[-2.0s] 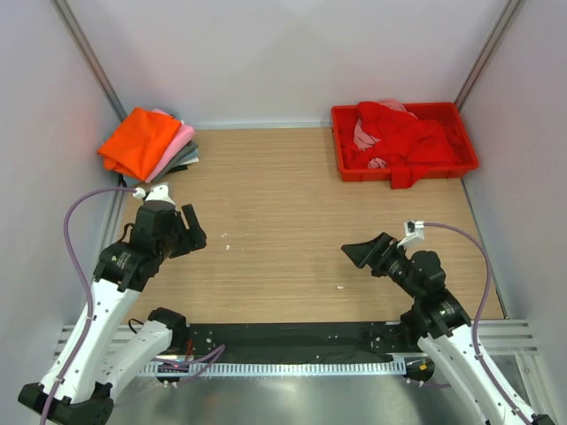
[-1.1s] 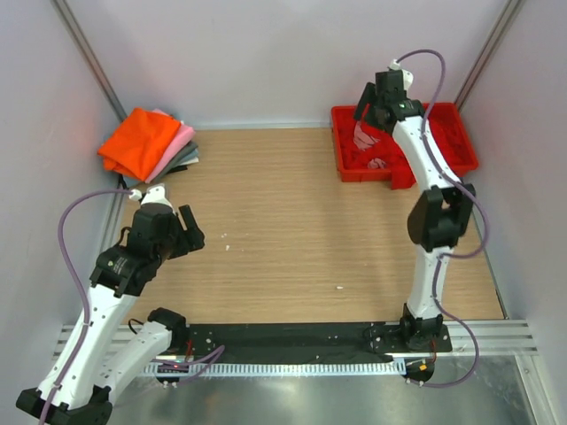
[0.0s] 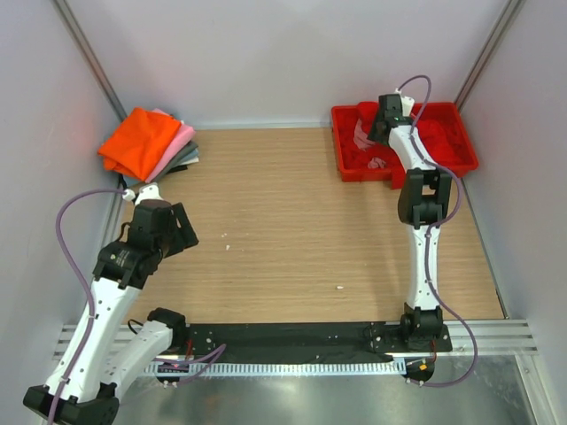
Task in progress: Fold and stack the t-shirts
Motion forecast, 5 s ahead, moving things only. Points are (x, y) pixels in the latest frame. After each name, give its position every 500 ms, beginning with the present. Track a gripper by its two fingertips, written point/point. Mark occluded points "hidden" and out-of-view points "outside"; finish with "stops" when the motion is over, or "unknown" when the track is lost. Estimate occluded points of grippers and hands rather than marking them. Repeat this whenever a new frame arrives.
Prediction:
red t-shirt: (408, 142) (409, 142) (384, 145) (340, 152) (336, 152) (333, 152) (274, 178) (273, 181) (274, 182) (275, 181) (278, 180)
dusty pink t-shirt: (375, 135) (373, 140) (374, 141) (378, 136) (379, 129) (379, 125) (373, 132) (374, 132) (372, 135) (377, 135) (393, 135)
robot's right gripper: (376, 140)/(396, 146) (395, 149)/(395, 149) (368, 114)/(372, 115) (349, 126)/(382, 129) (353, 170)/(379, 172) (359, 167)/(359, 167) (291, 134)/(323, 129) (335, 173)/(363, 173) (339, 147)/(364, 150) (352, 146)/(352, 146) (441, 113)/(441, 113)

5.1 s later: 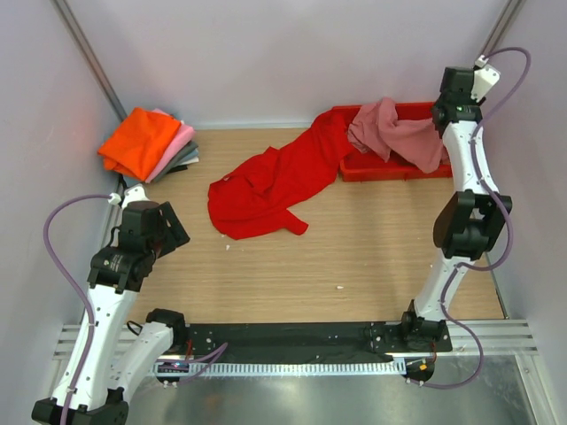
red t-shirt: (279, 180) (279, 180) (279, 180) (278, 178) (264, 192) (237, 221) (232, 227) (233, 227) (238, 227) (258, 230) (256, 237)
dusty pink t-shirt: (397, 135) (409, 140) stops
robot's right gripper: (443, 110)/(454, 118) (353, 150)/(376, 157) (302, 216)/(321, 219) (297, 226)/(297, 226) (225, 180)/(225, 180) (275, 247)/(301, 247) (310, 221)/(330, 226) (294, 213)/(307, 215) (309, 207)/(309, 207) (302, 147)/(326, 159) (329, 200)/(353, 208)

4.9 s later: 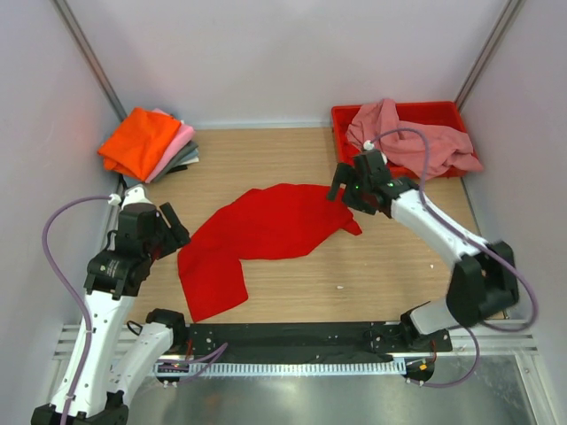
red t-shirt: (256, 237) (256, 237) (256, 237) (258, 242) (258, 242) (258, 242) (258, 242) (258, 242) (279, 237) (288, 236) (288, 236)
robot's left gripper: (164, 241)/(186, 231) (164, 241)/(186, 231) (163, 241)/(185, 230) (161, 241)/(183, 230) (160, 241)/(182, 230) (160, 241)/(182, 230) (161, 241)/(183, 230) (164, 241)/(186, 230) (208, 267)/(228, 261) (226, 303)/(246, 301) (246, 303)/(246, 303)
robot's right gripper: (329, 197)/(354, 206) (320, 242)/(343, 247) (325, 230)/(326, 231) (311, 221)/(316, 221) (316, 186)/(338, 189) (327, 229)/(345, 232) (315, 231)/(328, 233) (323, 233)/(323, 233) (387, 204)/(387, 204) (383, 213)/(383, 213) (381, 213)/(381, 214)

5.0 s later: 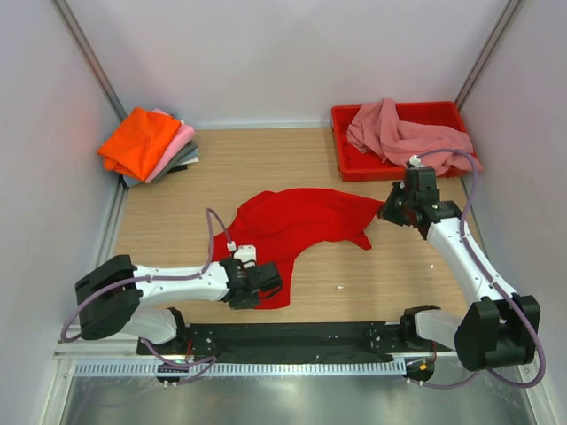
red t-shirt: (288, 236) (306, 220) (297, 263) (288, 339) (292, 346) (299, 295) (280, 243) (271, 223) stops
robot's left gripper: (245, 302)/(245, 302) (222, 233)/(222, 233) (141, 219)/(141, 219) outside (112, 190)/(112, 191) (224, 186)/(224, 186) (220, 139)/(244, 139) (202, 162)/(234, 159) (203, 240)/(231, 230) (207, 272)/(233, 261) (205, 289)/(231, 275)
robot's right gripper: (380, 214)/(380, 214) (380, 194)/(380, 194) (434, 246)/(434, 246) outside (446, 195)/(447, 195) (363, 207)/(363, 207) (371, 183)/(398, 191) (354, 186)/(384, 193) (313, 226)/(338, 228) (310, 256)/(333, 252) (315, 260)/(329, 256)

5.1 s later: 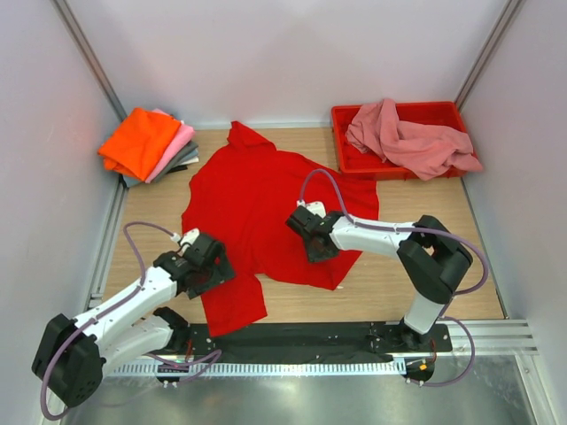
red t-shirt: (270, 226) (271, 227) (273, 228) (275, 229) (275, 240) (276, 251) stops
robot's left gripper: (205, 289)/(231, 276) (201, 292)/(227, 279) (203, 290)/(229, 277) (224, 236)/(251, 224) (235, 255)/(259, 244) (228, 281)/(252, 270) (229, 281)/(245, 271) stops
robot's right gripper: (317, 258)/(327, 256) (333, 255)/(334, 255) (360, 268)/(390, 280) (330, 236)/(362, 245) (312, 223)/(344, 227) (239, 162)/(267, 156) (227, 175)/(244, 166) (223, 165)/(239, 156) (231, 170)/(241, 164) (238, 167)/(242, 164) (239, 165)/(239, 165)

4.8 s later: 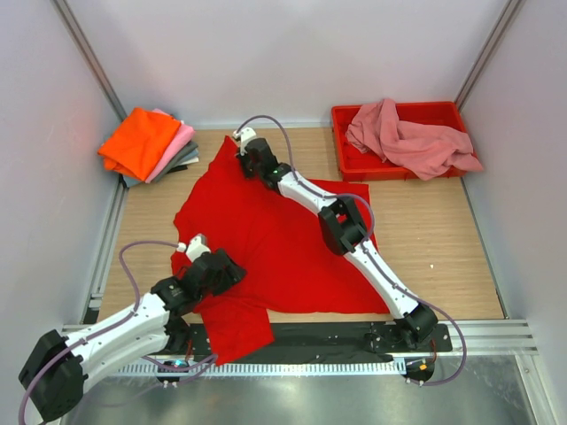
robot's left gripper: (230, 280)/(243, 271) (230, 279)/(243, 271) (230, 279)/(243, 271) (230, 279)/(243, 271) (220, 289)/(245, 277) (214, 349)/(243, 352) (205, 350)/(223, 352) (218, 348)/(223, 348) (221, 350)/(236, 352) (226, 349)/(226, 349) (228, 327)/(229, 327)
robot's right gripper: (240, 166)/(240, 166) (245, 157)/(245, 157) (264, 140)/(275, 139) (266, 137)/(291, 134) (324, 184)/(354, 192) (328, 262)/(359, 267) (330, 269)/(360, 274) (340, 282)/(370, 288) (345, 286)/(375, 294) (348, 291)/(373, 299) (346, 302)/(378, 308)

